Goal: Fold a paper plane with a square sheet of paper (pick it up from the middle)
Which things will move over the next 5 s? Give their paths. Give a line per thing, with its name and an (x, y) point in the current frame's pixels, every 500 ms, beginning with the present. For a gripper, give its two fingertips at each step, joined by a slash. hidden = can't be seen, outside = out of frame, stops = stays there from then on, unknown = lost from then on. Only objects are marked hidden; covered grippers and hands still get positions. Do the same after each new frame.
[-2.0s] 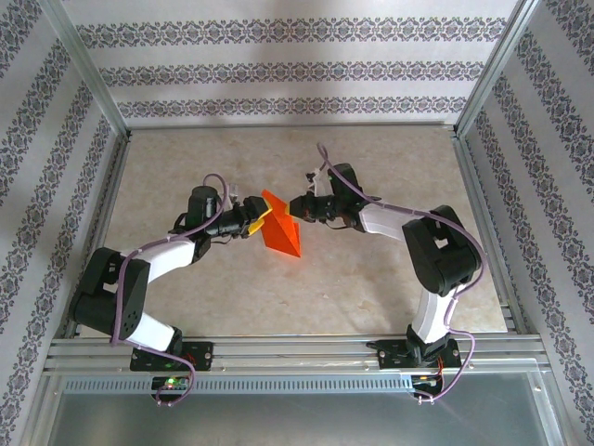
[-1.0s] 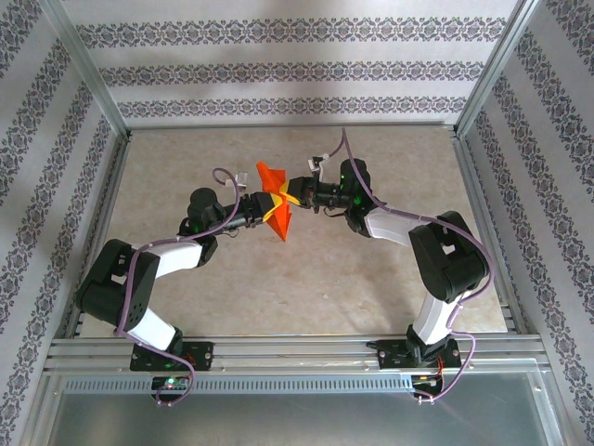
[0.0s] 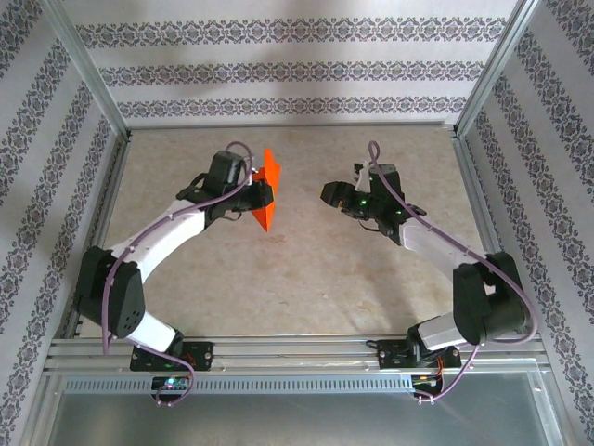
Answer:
orange folded paper: (265, 188) (238, 212) (254, 220) (273, 230) (287, 236) stops
robot's left gripper: (271, 196)/(272, 196) (249, 219)/(251, 219) (259, 230)/(265, 233) (286, 241)/(298, 244) (295, 244)/(301, 245) (291, 236)/(293, 237) (283, 234)/(286, 236) (298, 242)/(309, 249) (316, 239)/(328, 244) (276, 237)/(279, 237) (273, 238)/(274, 238)
robot's right gripper: (321, 193)/(333, 199) (355, 200)/(377, 205) (353, 208)/(374, 213) (359, 207)/(379, 215) (360, 208)/(380, 218) (370, 209)/(388, 220) (372, 210)/(391, 222) (372, 211)/(390, 223) (370, 211)/(388, 223) (360, 215)/(377, 227) (332, 224)/(348, 236)

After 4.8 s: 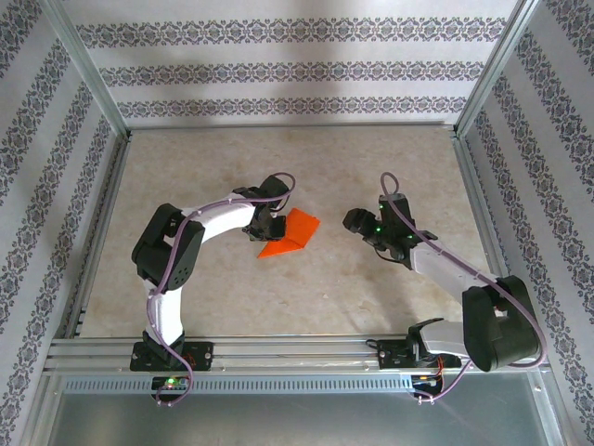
orange folded paper: (291, 233) (290, 232) (290, 232) (290, 232) (290, 231) (298, 232) (305, 232) (306, 233) (308, 235) (312, 237) (314, 236)
robot's left gripper: (274, 238)/(275, 238) (273, 239)/(273, 239) (273, 239)/(274, 239) (273, 239)/(274, 239) (266, 236)/(274, 235) (272, 236)/(287, 244) (289, 244)/(298, 259) (292, 239)/(298, 251) (295, 245)/(297, 250) (298, 251)/(298, 252) (299, 250)/(299, 250)
robot's right gripper: (347, 220)/(364, 231) (309, 233)/(321, 245) (294, 238)/(301, 246) (291, 236)/(294, 240) (293, 240)/(293, 240) (306, 237)/(306, 237) (307, 237)/(307, 237) (308, 238)/(308, 238) (307, 235)/(310, 240) (316, 221)/(325, 238) (332, 220)/(342, 238)

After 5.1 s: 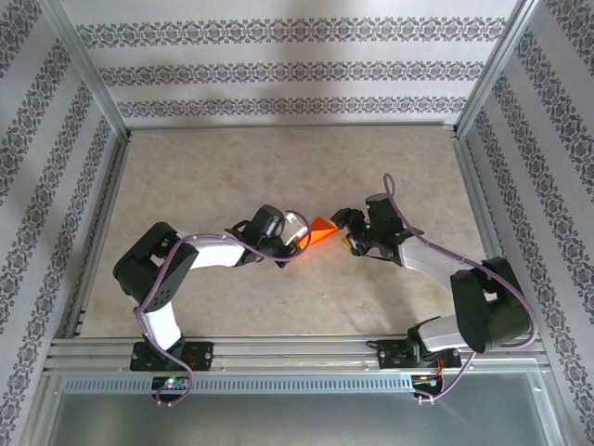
robot's right gripper: (332, 222)/(342, 239) (333, 224)/(344, 240) (329, 224)/(339, 237) (320, 232)/(330, 241) (303, 229)/(310, 234) (299, 228)/(305, 232) stops

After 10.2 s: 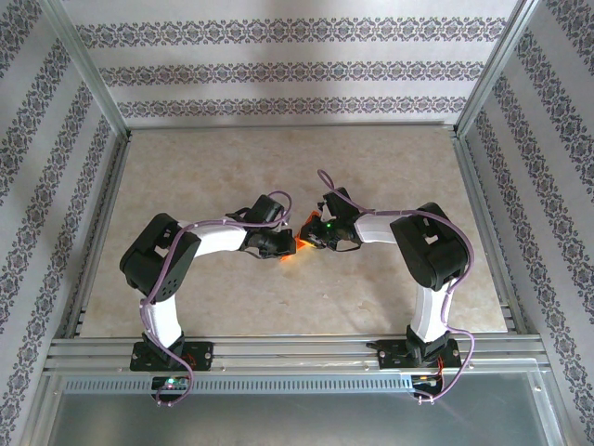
robot's right gripper: (301, 240)/(304, 241) (301, 240)/(304, 241) (302, 240)/(304, 241) (302, 240)/(304, 241) (302, 240)/(304, 241) (302, 238)/(304, 239) (298, 242)/(298, 242) (300, 242)/(300, 242) (314, 232)/(314, 232) (317, 231)/(317, 231) (337, 223)/(337, 223)

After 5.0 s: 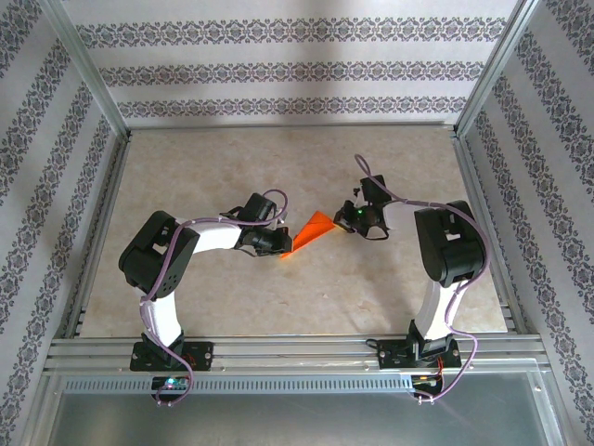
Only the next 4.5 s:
orange folded paper: (309, 233) (309, 233) (309, 233) (309, 233) (313, 236) (314, 234) (291, 224) (270, 227) (278, 233) (280, 233)
robot's left gripper: (290, 250)/(290, 250) (289, 250)/(291, 249) (247, 221)/(270, 215) (215, 226)/(244, 219) (220, 230)/(247, 223) (221, 231)/(248, 224) (225, 233)/(250, 223) (230, 236)/(248, 222) (244, 243)/(257, 231) (262, 235)/(269, 229)
robot's right gripper: (336, 223)/(336, 223) (350, 210)/(352, 212) (319, 226)/(332, 230) (299, 226)/(316, 232) (307, 231)/(319, 237) (314, 234)/(317, 235) (297, 218)/(298, 218) (279, 219)/(279, 219) (294, 231)/(294, 231) (295, 230)/(295, 230)

